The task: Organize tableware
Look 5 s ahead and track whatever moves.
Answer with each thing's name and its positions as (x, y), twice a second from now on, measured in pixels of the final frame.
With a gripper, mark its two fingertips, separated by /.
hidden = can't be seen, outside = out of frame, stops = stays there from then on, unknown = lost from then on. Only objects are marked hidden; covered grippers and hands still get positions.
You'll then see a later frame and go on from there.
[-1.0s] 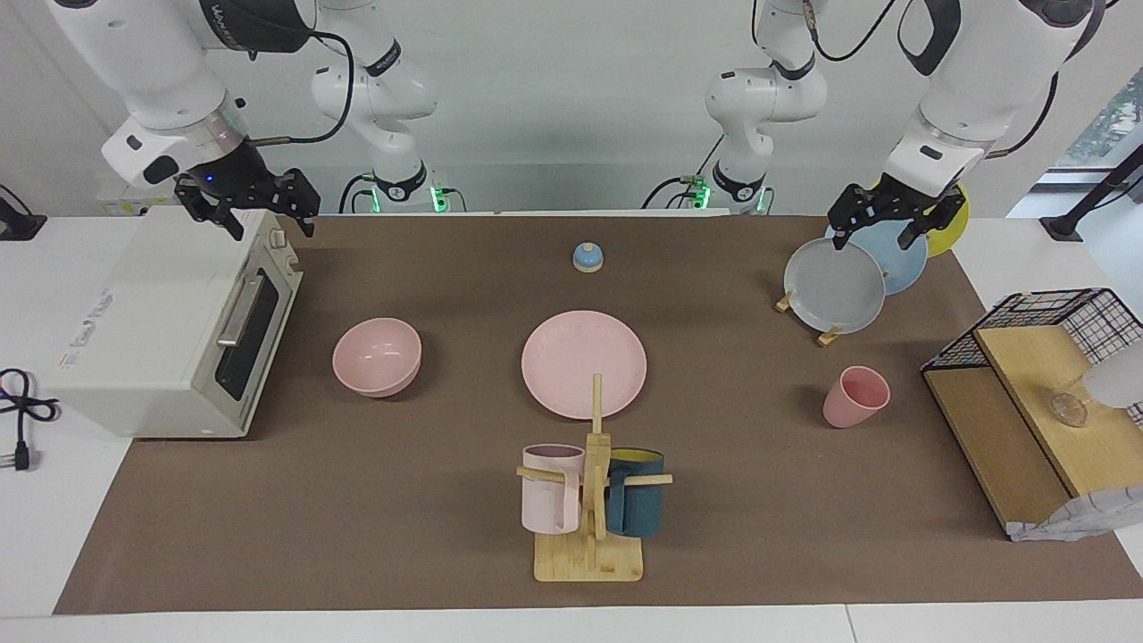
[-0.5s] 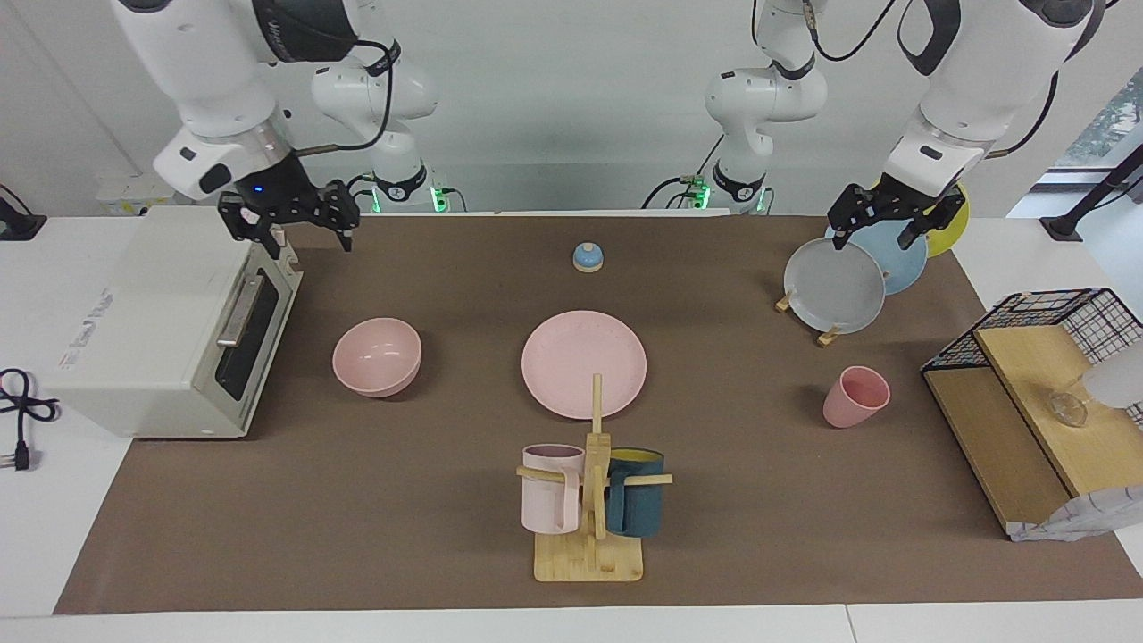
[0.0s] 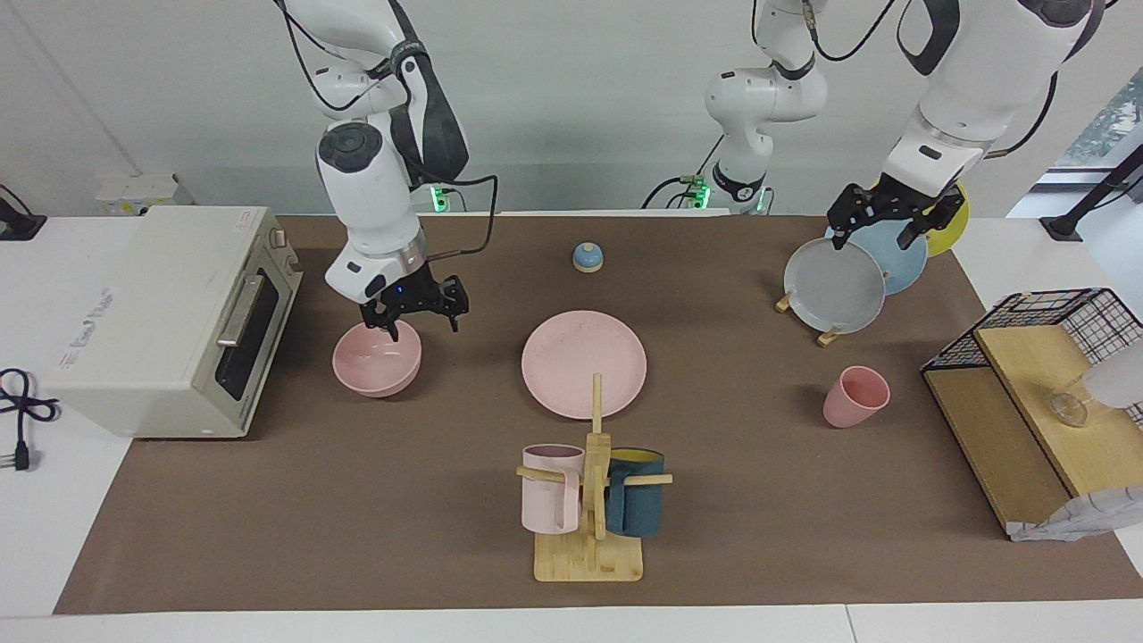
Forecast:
pink bowl: (377, 357) (377, 357) (377, 357) (374, 360) (396, 352) (503, 315) (582, 336) (584, 345) stops
pink cup: (855, 397) (855, 397) (855, 397) (855, 397) (855, 397) (855, 397) (855, 397) (855, 397) (855, 397) (855, 397) (805, 341)
robot's left gripper: (841, 245)/(901, 245) (840, 246)/(900, 245) (840, 246)/(900, 245) (840, 247)/(901, 246) (842, 248)/(902, 247) (835, 300)/(893, 299) (827, 391)/(879, 388) (820, 396)/(870, 392) (814, 404)/(854, 399) (838, 402)/(840, 402) (804, 347)/(807, 346)
robot's right gripper: (397, 337)/(452, 329) (407, 348)/(448, 340) (413, 353)/(443, 346) (415, 355)/(423, 353) (423, 350)/(426, 349) (550, 310)/(553, 309) (623, 341)/(626, 341) (622, 350)/(625, 350) (607, 345)/(627, 346) (462, 306)/(494, 305) (319, 269)/(366, 265)

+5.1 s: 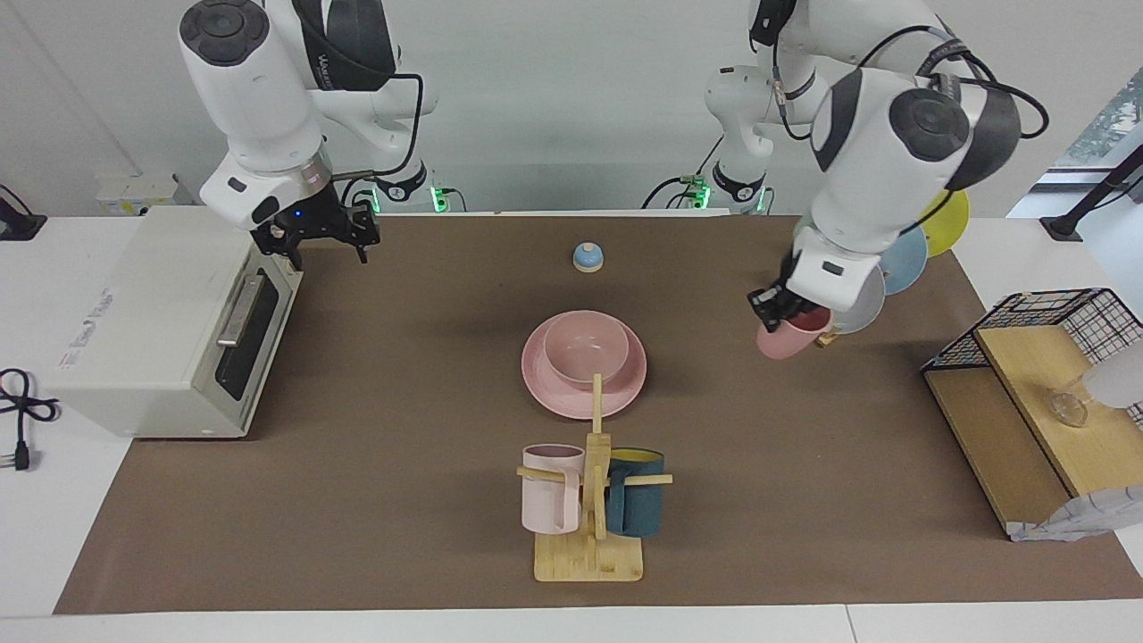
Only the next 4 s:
pink cup: (793, 329) (655, 315) (606, 333) (598, 341) (589, 341) stops
robot's left gripper: (771, 329)/(774, 329) (604, 324)/(606, 323) (583, 343)/(585, 342) (572, 352)/(574, 352) (564, 356)/(585, 348) (687, 303)/(739, 285) (833, 245)/(890, 237) (822, 252)/(877, 244) (837, 212)/(894, 205)
robot's right gripper: (305, 266)/(362, 260) (270, 267)/(336, 261) (254, 268)/(320, 263) (252, 257)/(318, 253) (244, 260)/(311, 256) (237, 258)/(303, 255) (234, 252)/(301, 249) (223, 251)/(290, 248) (218, 250)/(285, 249)

